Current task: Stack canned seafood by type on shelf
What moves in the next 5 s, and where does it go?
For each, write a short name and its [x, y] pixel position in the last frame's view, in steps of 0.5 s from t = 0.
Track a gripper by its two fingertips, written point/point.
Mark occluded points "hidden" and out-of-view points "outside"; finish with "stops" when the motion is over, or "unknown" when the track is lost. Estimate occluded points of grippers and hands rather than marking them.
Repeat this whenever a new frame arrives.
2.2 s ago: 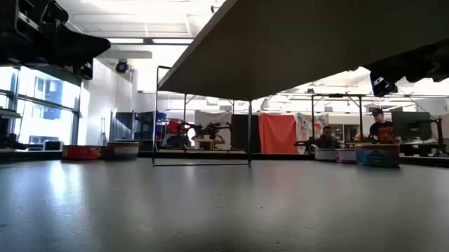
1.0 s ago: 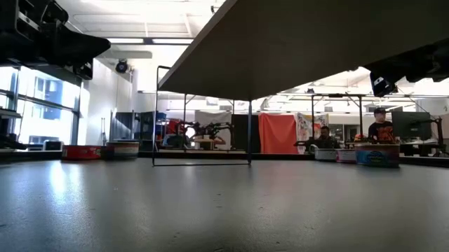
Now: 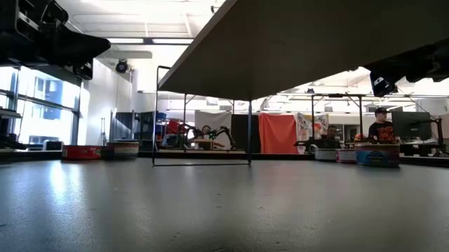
blue-labelled seafood can: [123, 150] [123, 150] [123, 150] [123, 150] [123, 150] [123, 150] [123, 150] [123, 150] [123, 150] [119, 150] [112, 151]
left gripper: [110, 43]/[110, 46] [110, 43]/[110, 46] [110, 43]/[110, 46] [110, 43]/[110, 46] [107, 25]/[107, 27] [109, 41]/[110, 42] [116, 87]/[118, 87] [123, 132]/[126, 132] [119, 143]/[122, 143] [116, 143]/[119, 143] [121, 117]/[124, 116]

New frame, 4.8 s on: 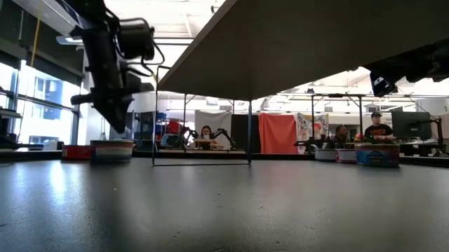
blue-labelled seafood can: [112, 151] [112, 151] [112, 151] [112, 151] [118, 151] [123, 151] [130, 151] [142, 152] [152, 152] stops
left gripper: [119, 133]/[122, 133] [124, 93]/[127, 92] [109, 124]/[112, 124] [109, 122]/[112, 122] [110, 134]/[113, 133] [111, 145]/[114, 144] [115, 150]/[118, 149] [130, 130]/[133, 129] [142, 117]/[145, 116] [138, 132]/[140, 131] [133, 146]/[136, 145]
right gripper: [349, 56]/[351, 54] [358, 36]/[361, 35] outside outside outside outside outside outside outside outside [190, 128]/[193, 129]

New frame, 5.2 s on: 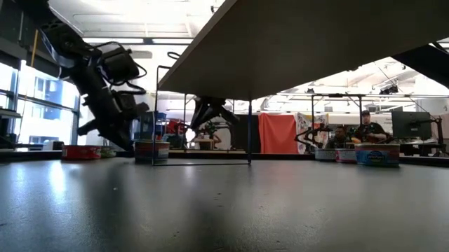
blue-labelled seafood can: [152, 152] [162, 152] [172, 152] [180, 152] [181, 152] [192, 152] [197, 152] [203, 153] [208, 153] [210, 153] [213, 153]
left gripper: [131, 152]/[134, 151] [138, 142]/[141, 141] [144, 131]/[147, 131] [151, 127]/[154, 126] [161, 145]/[164, 145] [176, 147]/[179, 146] [168, 147]/[170, 147] [174, 148]/[176, 147] [181, 148]/[183, 147] stops
right gripper: [190, 128]/[193, 129] [191, 125]/[194, 125] [192, 121]/[194, 122] [193, 120]/[195, 121] [192, 131]/[195, 132] [200, 137]/[203, 138] [203, 141]/[205, 142] [209, 143]/[212, 143] [215, 141]/[219, 141] [220, 133]/[223, 133] [225, 126]/[228, 126]

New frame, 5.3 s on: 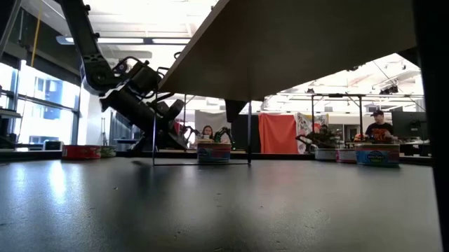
blue-labelled seafood can: [214, 153] [214, 153] [214, 153] [214, 153] [214, 153] [214, 153] [212, 153] [210, 151] [208, 146] stops
left gripper: [185, 149]/[187, 148] [185, 149]/[187, 148] [186, 147]/[188, 146] [190, 144]/[192, 143] [200, 136]/[202, 135] [204, 138]/[206, 137] [203, 142]/[205, 141] [200, 145]/[202, 143] [198, 150]/[201, 148] [196, 141]/[198, 140] [186, 111]/[188, 110]
right gripper: [228, 122]/[231, 122] [239, 107]/[241, 107] [247, 95]/[250, 96] [232, 127]/[234, 128] [223, 140]/[226, 140] [227, 133]/[229, 134] [233, 149]/[236, 150] [225, 143]/[228, 144] [216, 129]/[218, 130] [214, 110]/[217, 112] [201, 94]/[209, 102]

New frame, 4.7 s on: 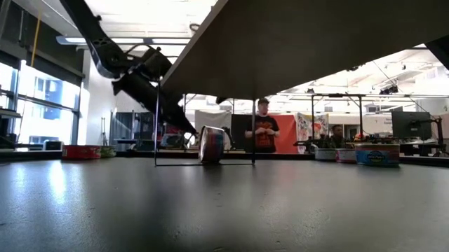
blue-labelled seafood can: [211, 144] [211, 144] [211, 144] [211, 144] [207, 144] [204, 144] stops
left gripper: [195, 134]/[197, 133] [180, 96]/[182, 94] [177, 84]/[179, 82] [180, 78]/[182, 77] [178, 84]/[180, 83] [172, 112]/[174, 110] [179, 126]/[181, 124] [178, 120]/[180, 119] [178, 115]/[180, 113] [177, 111]/[180, 109] [177, 111]/[180, 109]
right gripper: [215, 102]/[218, 104] [192, 90]/[203, 102] [203, 108]/[219, 116] [203, 124]/[220, 130] [200, 124]/[216, 131] [198, 121]/[212, 128] [197, 118]/[211, 126] [194, 112]/[212, 121] [192, 105]/[214, 116] [190, 105]/[215, 115] [192, 127]/[217, 132]

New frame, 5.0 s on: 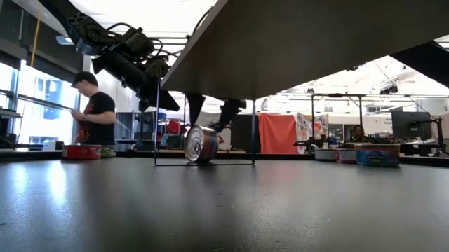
left gripper: [177, 111]/[180, 109] [177, 111]/[180, 109] [179, 103]/[181, 101] [179, 93]/[181, 91] [177, 78]/[179, 76] [175, 55]/[177, 52] [182, 31]/[184, 29] [185, 14]/[186, 13] [187, 0]/[189, 0] stops
right gripper: [192, 127]/[217, 132] [188, 127]/[214, 132] [184, 130]/[213, 134] [188, 136]/[210, 135] outside outside outside outside outside outside outside

